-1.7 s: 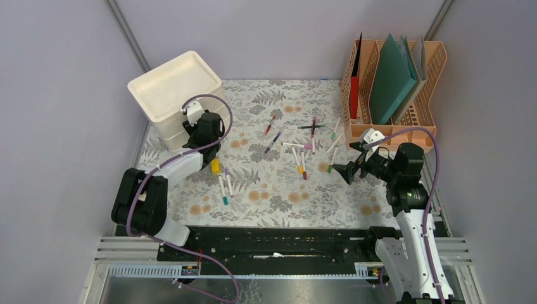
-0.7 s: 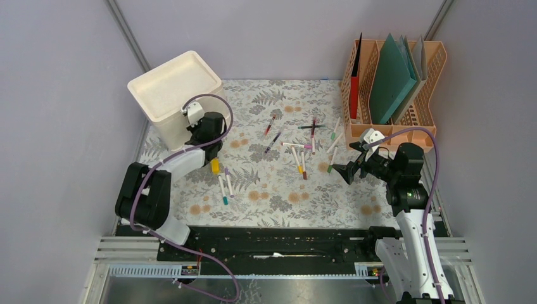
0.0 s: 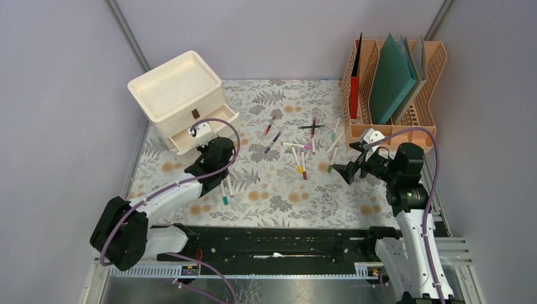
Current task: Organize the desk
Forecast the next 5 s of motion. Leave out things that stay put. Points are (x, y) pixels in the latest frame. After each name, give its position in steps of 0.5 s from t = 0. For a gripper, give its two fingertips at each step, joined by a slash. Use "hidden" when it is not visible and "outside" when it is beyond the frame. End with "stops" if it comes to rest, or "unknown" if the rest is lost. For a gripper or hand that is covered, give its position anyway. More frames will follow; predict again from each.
robot's left gripper: (219, 145)/(220, 145) (228, 154)/(249, 152) (258, 130)/(278, 138) (263, 74)/(283, 82) (266, 100)/(283, 108) (269, 104)/(285, 113) (270, 104)/(286, 112) (271, 106)/(287, 113) (271, 111)/(288, 117) (271, 114)/(282, 119) (269, 120)/(275, 123)

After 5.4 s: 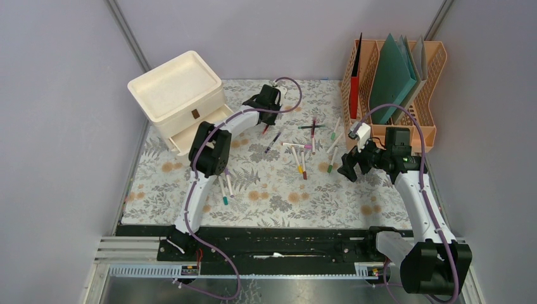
orange-red pen: (268, 124) (268, 124) (268, 123) (267, 112) (264, 109) hidden hidden hidden hidden hidden hidden
robot's left gripper: (270, 120)/(272, 121) (270, 120)/(272, 121) (274, 116)/(275, 117) (272, 107)/(273, 108) (268, 103)/(270, 105) (256, 104)/(257, 106) (221, 114)/(222, 115) (207, 107)/(219, 114) (222, 97)/(246, 109) (232, 116)/(253, 128) (225, 119)/(247, 130)
robot's right gripper: (338, 170)/(352, 153) (338, 170)/(353, 153) (338, 170)/(353, 153) (338, 170)/(352, 153) (338, 169)/(352, 152) (338, 169)/(352, 151) (337, 169)/(350, 151) (337, 169)/(350, 151) (331, 170)/(342, 152) (305, 150)/(309, 130) (307, 135)/(306, 119)

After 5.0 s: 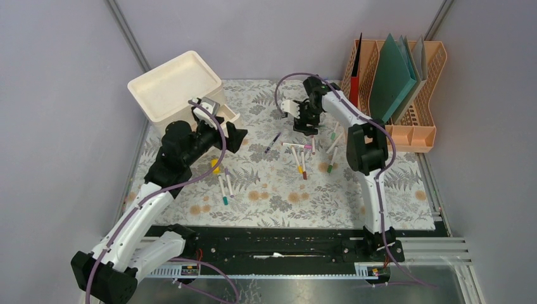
dark green pen: (311, 127) (311, 127) (311, 128) (311, 136) (308, 140) (303, 143) (298, 147) (298, 143) (300, 139) (298, 141) hidden
pink-red pen: (313, 129) (313, 129) (313, 130) (311, 135) (308, 137) (305, 136) hidden (305, 136) stops
white marker with pale cap: (313, 144) (313, 144) (313, 146) (315, 154) (316, 159) stops
robot's left gripper: (225, 118)/(247, 129) (223, 116)/(246, 127) (223, 116)/(246, 127) (223, 116)/(246, 127) (224, 117)/(246, 128) (239, 122)/(257, 134) (264, 149)/(276, 154) (287, 157)/(297, 158) (301, 150)/(308, 150) (308, 148)/(308, 148) (285, 153)/(286, 153)
robot's right gripper: (307, 135)/(306, 119) (304, 131)/(304, 117) (304, 129)/(304, 123) (304, 136)/(304, 135) (299, 139)/(299, 138) (293, 137)/(293, 136) (289, 143)/(289, 142) (297, 137)/(298, 136) (297, 133)/(298, 132) (297, 135)/(300, 131) (311, 151)/(318, 133)

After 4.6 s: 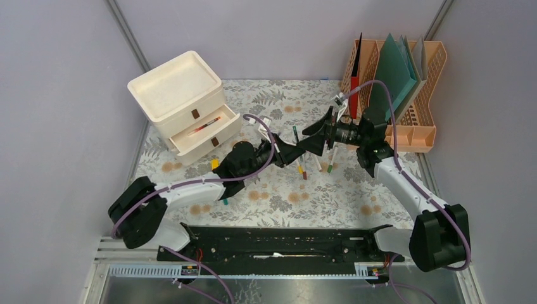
dark green pen: (298, 141) hidden hidden hidden hidden hidden (202, 131) stops
robot's left gripper: (304, 149)/(305, 149) (274, 148)/(274, 149) (227, 133)/(228, 133) (201, 124)/(202, 125) (195, 120)/(205, 127) (221, 118)/(246, 126) (258, 134)/(277, 139) (268, 140)/(280, 143) (268, 145)/(274, 147) (270, 146)/(272, 148) (272, 148)/(272, 148)
robot's right gripper: (297, 144)/(302, 131) (318, 154)/(327, 135) (327, 157)/(339, 138) stops

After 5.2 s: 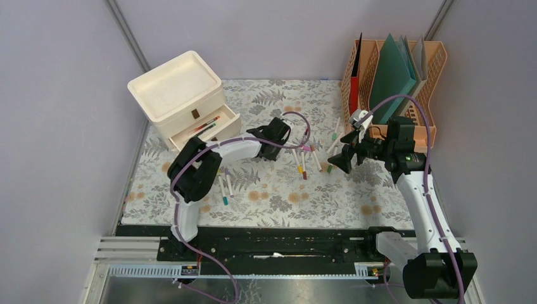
purple pen: hidden hidden (237, 120) (209, 110) hidden hidden hidden hidden hidden hidden hidden
robot's left gripper: (270, 154)/(270, 154) (257, 146)/(258, 146) (234, 131)/(234, 132) (207, 125)/(208, 125) (197, 126)/(205, 127) (207, 127)/(224, 129) (238, 143)/(260, 150) (239, 154)/(260, 162) stops
robot's right gripper: (328, 159)/(340, 140) (328, 159)/(340, 140) (328, 159)/(340, 140) (328, 160)/(339, 142) (329, 159)/(340, 141) (329, 160)/(340, 142) (328, 161)/(340, 143) (317, 159)/(327, 143) (293, 136)/(311, 130) (297, 131)/(309, 131) (301, 133)/(309, 133)

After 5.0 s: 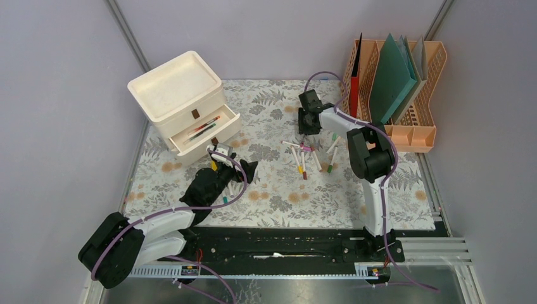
pink-red pen: (305, 136) (305, 134) (319, 127) (320, 132) (321, 137) (321, 141) (306, 137) (270, 129) (244, 124) hidden hidden
robot's left gripper: (237, 153)/(257, 161) (244, 155)/(262, 166) (269, 158)/(280, 171) (312, 164)/(316, 172) (327, 159)/(330, 162) (333, 155)/(333, 155) (320, 156)/(320, 157) (268, 141)/(268, 141) (223, 135)/(223, 135) (194, 122)/(199, 126) (191, 115)/(216, 123)
robot's right gripper: (301, 133)/(309, 133) (304, 134)/(305, 134) (317, 122)/(318, 122) (322, 141)/(323, 140) (320, 143)/(320, 142) (320, 143)/(320, 142) (318, 149)/(322, 139) stops

